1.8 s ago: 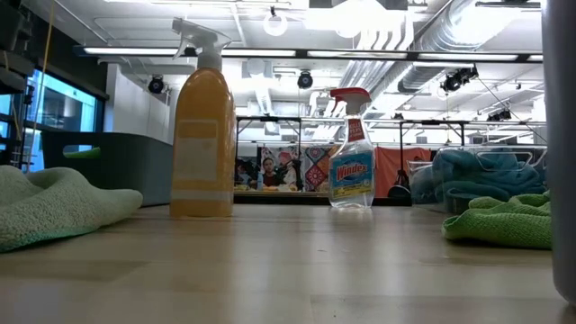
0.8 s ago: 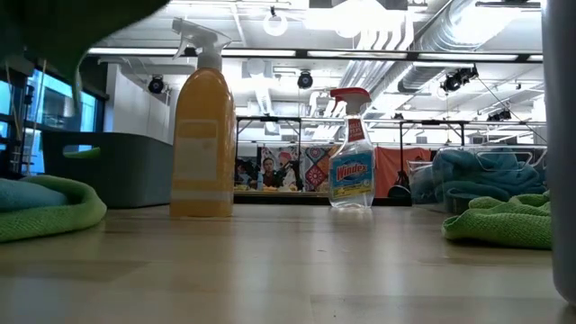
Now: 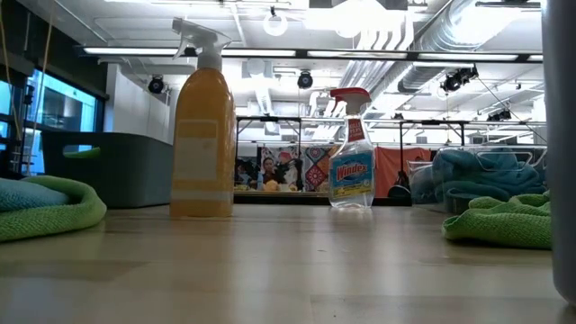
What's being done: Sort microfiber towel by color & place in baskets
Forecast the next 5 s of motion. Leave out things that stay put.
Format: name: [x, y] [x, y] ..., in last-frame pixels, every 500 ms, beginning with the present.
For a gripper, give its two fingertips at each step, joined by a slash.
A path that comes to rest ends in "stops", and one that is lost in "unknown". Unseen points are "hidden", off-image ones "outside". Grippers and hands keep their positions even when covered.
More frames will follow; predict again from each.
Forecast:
pale green towel: hidden [159, 27] [121, 90] [122, 140] [134, 146] [140, 148] hidden hidden hidden hidden hidden
robot's left gripper: outside outside [137, 39]/[137, 39] [148, 104]/[148, 104] [182, 103]/[182, 103] [131, 117]/[131, 117] [106, 172]/[106, 172] [107, 187]/[106, 188] [108, 169]/[103, 172] [129, 120]/[129, 122] [161, 67]/[169, 57]

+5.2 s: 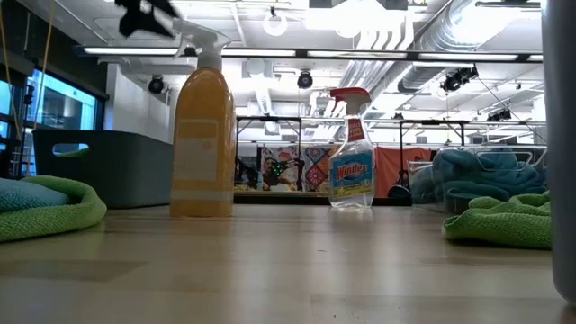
bright green towel: [515, 222] [515, 222] [515, 222] [515, 222] [515, 221] [515, 220] [466, 162] [361, 58] [324, 19] [348, 10] [345, 15]
robot's left gripper: [172, 37]/[178, 23] outside outside outside outside outside outside outside outside outside outside
robot's right gripper: outside outside outside/[432, 15] outside outside outside [570, 8]/[569, 8] outside outside outside outside

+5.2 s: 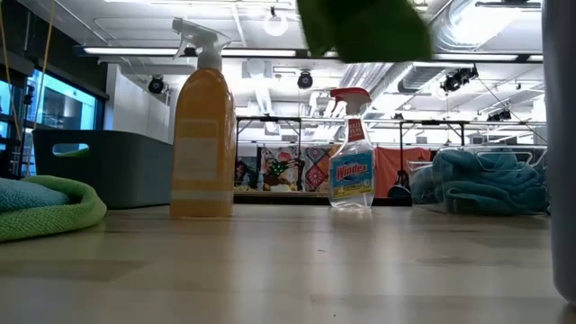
bright green towel: [362, 14] [304, 14] [234, 7] [187, 48] [140, 89] [128, 123] [128, 134] [124, 139] [115, 157] [115, 160] [123, 148]
robot's left gripper: outside outside outside outside [163, 62]/[163, 62] [157, 121]/[157, 121] [170, 129]/[170, 129] [155, 126]/[155, 126] [143, 160]/[143, 160] [137, 177]/[139, 177] [144, 155]/[157, 153]

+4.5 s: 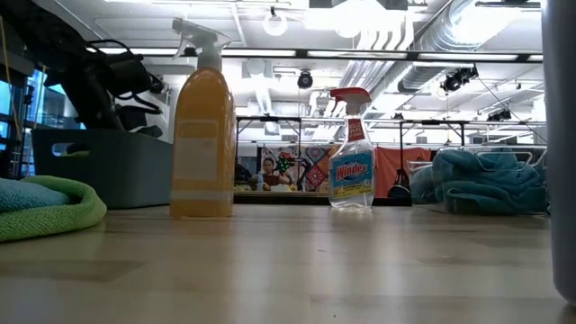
bright green towel: [115, 160] [123, 148] [127, 129] [131, 121] [131, 146] [131, 146] [131, 146] [131, 146] [134, 141] [137, 122] [124, 124]
robot's left gripper: [137, 177]/[139, 177] [144, 155]/[157, 153] [169, 111]/[180, 104] [151, 90]/[160, 86] [142, 85]/[151, 82] [182, 98]/[187, 89] [194, 122]/[196, 124] [196, 150]/[192, 155] [194, 149]/[194, 149] [181, 80]/[181, 80] [133, 83]/[133, 83]

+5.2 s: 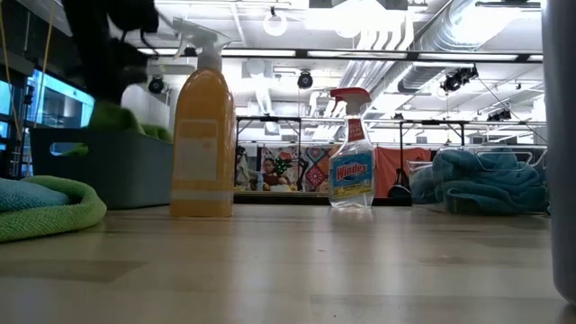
bright green towel: [117, 140] [113, 156] [112, 152] stops
robot's left gripper: [118, 115]/[118, 115] [97, 149]/[97, 149] [113, 140]/[114, 140] [116, 114]/[125, 116] [155, 110]/[165, 111] [151, 139]/[161, 142] [134, 145]/[145, 148] [172, 69]/[182, 64] outside outside outside

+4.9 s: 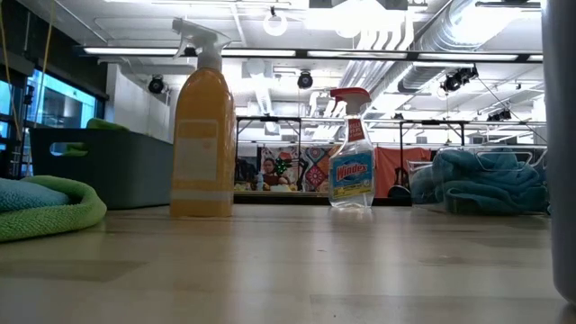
green towel: [43, 212] [43, 212] [43, 212] [47, 212] [50, 212] [67, 208] [76, 211] stops
blue towel: [20, 196] [20, 196] [20, 196] [21, 194] [24, 156] [116, 70] [257, 26] [302, 26] [294, 23] [281, 19] [280, 14]

